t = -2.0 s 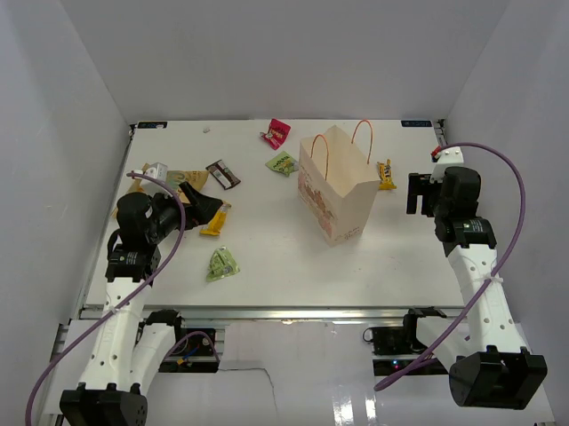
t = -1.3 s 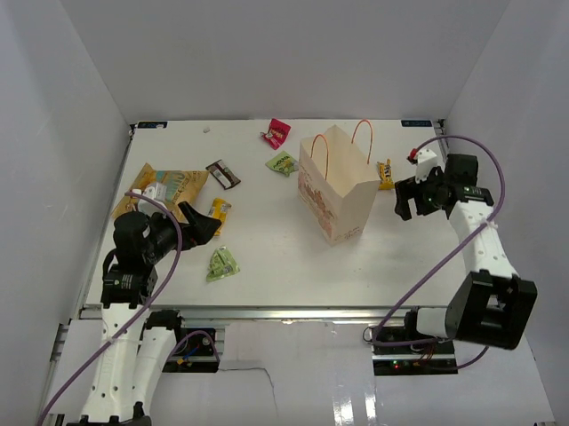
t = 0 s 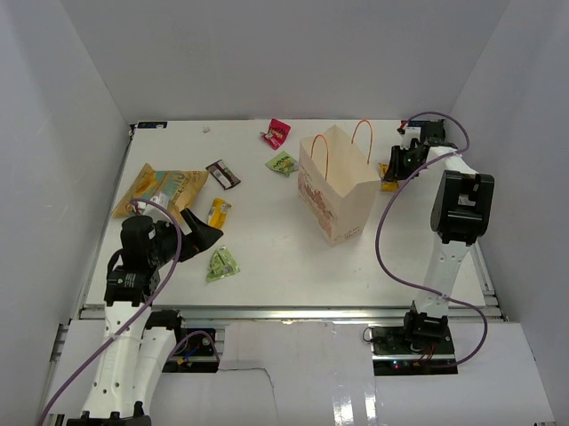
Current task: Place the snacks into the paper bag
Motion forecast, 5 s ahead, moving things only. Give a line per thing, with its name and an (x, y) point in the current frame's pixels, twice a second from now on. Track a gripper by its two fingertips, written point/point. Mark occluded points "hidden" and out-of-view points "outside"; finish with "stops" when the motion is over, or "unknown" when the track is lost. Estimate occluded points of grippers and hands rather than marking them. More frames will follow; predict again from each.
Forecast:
yellow candy packet: (388, 177) (407, 122) (345, 133) hidden hidden hidden hidden hidden hidden hidden hidden
green snack packet: (222, 264) (222, 264) (222, 264) (222, 264) (222, 263) (226, 256) (226, 254) (227, 252) (259, 169) (303, 115) (335, 122)
robot's left gripper: (201, 242)/(221, 231) (202, 242)/(222, 231) (204, 248)/(223, 234) (204, 258)/(222, 239) (210, 274)/(232, 261) (216, 266)/(223, 263) (211, 241)/(235, 232) (221, 251)/(226, 250) (248, 198)/(250, 197) (296, 92)/(298, 91) (328, 126)/(334, 124)
robot's right gripper: (386, 178)/(391, 179) (402, 127)/(406, 125) (345, 134)/(348, 129) (338, 158)/(349, 146) (344, 162)/(358, 145) (349, 163)/(363, 146) (351, 165)/(365, 148) (356, 166)/(370, 150) (360, 165)/(375, 148) (364, 165)/(379, 149) (365, 167)/(380, 152)

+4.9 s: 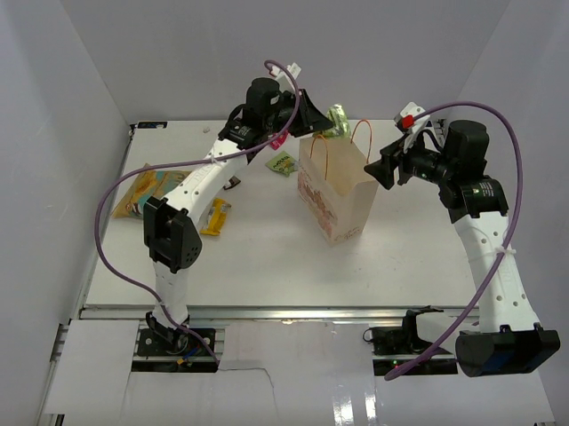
yellow snack bar: (215, 217) (215, 217) (215, 217) (213, 215) (212, 213) (212, 212) (226, 208) (257, 205) (274, 199) (270, 194) (276, 186)
robot's left gripper: (329, 124)/(331, 123) (306, 126)/(320, 123) (225, 218)/(241, 215) (214, 217)/(230, 216) (209, 211)/(231, 212) (203, 204)/(224, 205) (222, 207)/(230, 207) (261, 202)/(265, 199) (275, 191)/(278, 187) (271, 189)/(273, 185) (264, 191)/(271, 176)
robot's right gripper: (365, 167)/(380, 151) (364, 168)/(379, 152) (362, 184)/(375, 168) (362, 187)/(375, 171) (362, 189)/(374, 173) (362, 189)/(374, 173) (360, 191)/(372, 174) (336, 212)/(339, 192) (279, 227)/(293, 206) (261, 209)/(277, 199) (266, 203)/(271, 200)

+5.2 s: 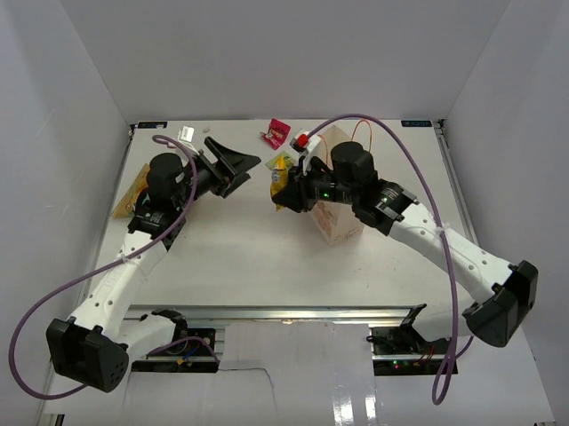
yellow snack bar: (279, 183) (333, 125) (348, 135) hidden hidden hidden hidden hidden hidden hidden hidden
dark brown candy packet: hidden (223, 175) hidden (223, 175) (223, 175) (230, 175) (250, 182) (281, 199) (288, 200) (302, 180) (349, 108)
robot's left gripper: (249, 175)/(259, 159) (223, 193)/(242, 177) (223, 203)/(243, 189) (220, 189)/(241, 176) (218, 184)/(237, 174) (224, 190)/(230, 187) (259, 195)/(263, 194) (283, 213)/(287, 215) (289, 213)/(293, 216) (275, 194)/(293, 204) (244, 174)/(266, 170)
robot's right gripper: (273, 197)/(277, 193) (323, 139)/(329, 133) (342, 149)/(348, 145) (336, 167)/(356, 149) (345, 180)/(367, 153) (345, 186)/(366, 159) (318, 207)/(327, 183) (282, 199)/(295, 191) (280, 188)/(286, 186) (289, 166)/(290, 166) (349, 91)/(350, 90)

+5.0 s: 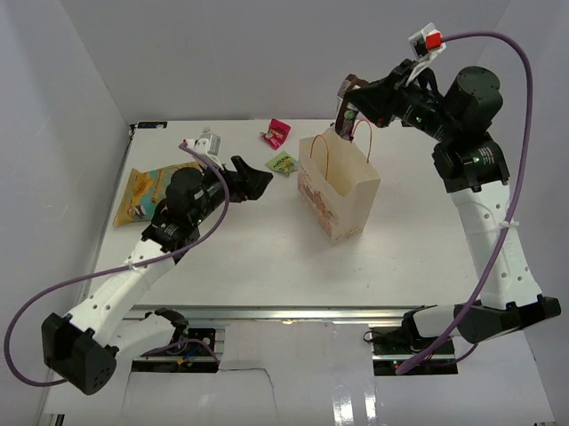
green snack packet: (283, 163) (283, 163) (283, 163) (283, 163) (282, 163) (268, 171) (263, 178) (261, 176) (279, 162) (337, 126) (340, 159)
robot's left gripper: (248, 174)/(271, 174) (259, 170)/(277, 156) (275, 189)/(289, 172) (282, 179)/(289, 166) (284, 175)/(285, 174) (258, 181)/(260, 180) (260, 192)/(261, 192) (260, 194)/(261, 194) (253, 185)/(269, 188) (256, 163)/(273, 151) (261, 151)/(276, 139)
robot's right gripper: (345, 92)/(347, 91) (339, 133)/(351, 124) (348, 138)/(362, 127) (352, 146)/(366, 135) (349, 159)/(360, 146) (335, 188)/(340, 170) (280, 196)/(286, 181) (268, 187)/(269, 184) (281, 169)/(282, 169) (349, 127)/(349, 126) (344, 150)/(357, 140)

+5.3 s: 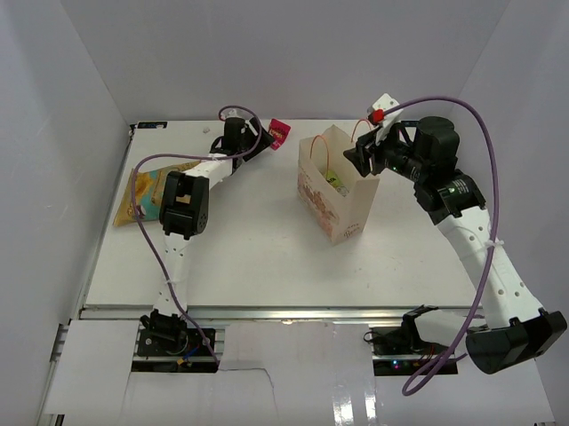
red snack packet: (276, 134) (276, 134) (273, 140) (249, 131) (262, 154) (277, 176) (284, 170) (312, 147) (351, 140) (346, 176) (345, 193)
robot's left gripper: (259, 149)/(274, 139) (264, 139)/(270, 134) (263, 142)/(263, 142) (236, 128)/(236, 128) (248, 164)/(248, 164) (263, 177)/(263, 177) (266, 176)/(266, 176) (250, 165)/(266, 165) (227, 193)/(247, 186) (220, 212)/(242, 197) (172, 186)/(200, 182)
robot's right gripper: (344, 151)/(358, 138) (353, 147)/(367, 134) (352, 149)/(366, 136) (336, 154)/(349, 138) (296, 163)/(304, 148) (281, 172)/(288, 159) (283, 172)/(283, 171) (327, 139)/(327, 139) (361, 135)/(361, 135) (345, 171)/(362, 156) (343, 171)/(367, 140)

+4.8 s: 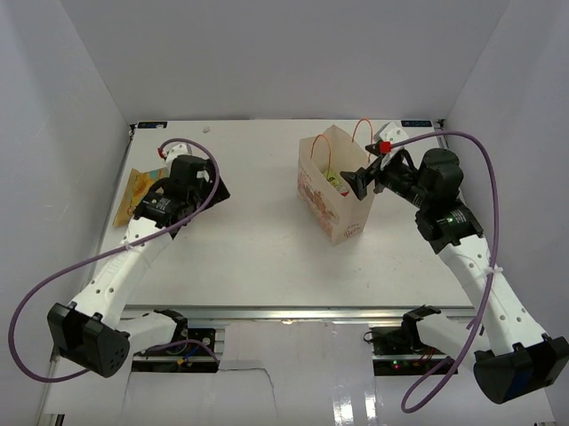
large tan chip bag: (157, 193) (156, 193) (155, 189) (177, 159) (229, 86) (291, 65) (323, 74) (320, 104) (317, 119) (316, 130) (333, 158)
robot's left gripper: (195, 202)/(222, 189) (179, 191)/(205, 198) (169, 186)/(184, 194) (187, 158)/(190, 158) (219, 95)/(222, 94) (267, 58)/(269, 57) (307, 69)/(308, 68) (304, 114)/(306, 112) (299, 124)/(301, 123) (295, 133)/(297, 131) (299, 139)/(309, 131)
robot's right gripper: (341, 171)/(364, 147) (345, 179)/(367, 148) (347, 183)/(369, 153) (351, 182)/(374, 151) (360, 176)/(387, 148) (373, 175)/(404, 154) (387, 168)/(423, 154) stops

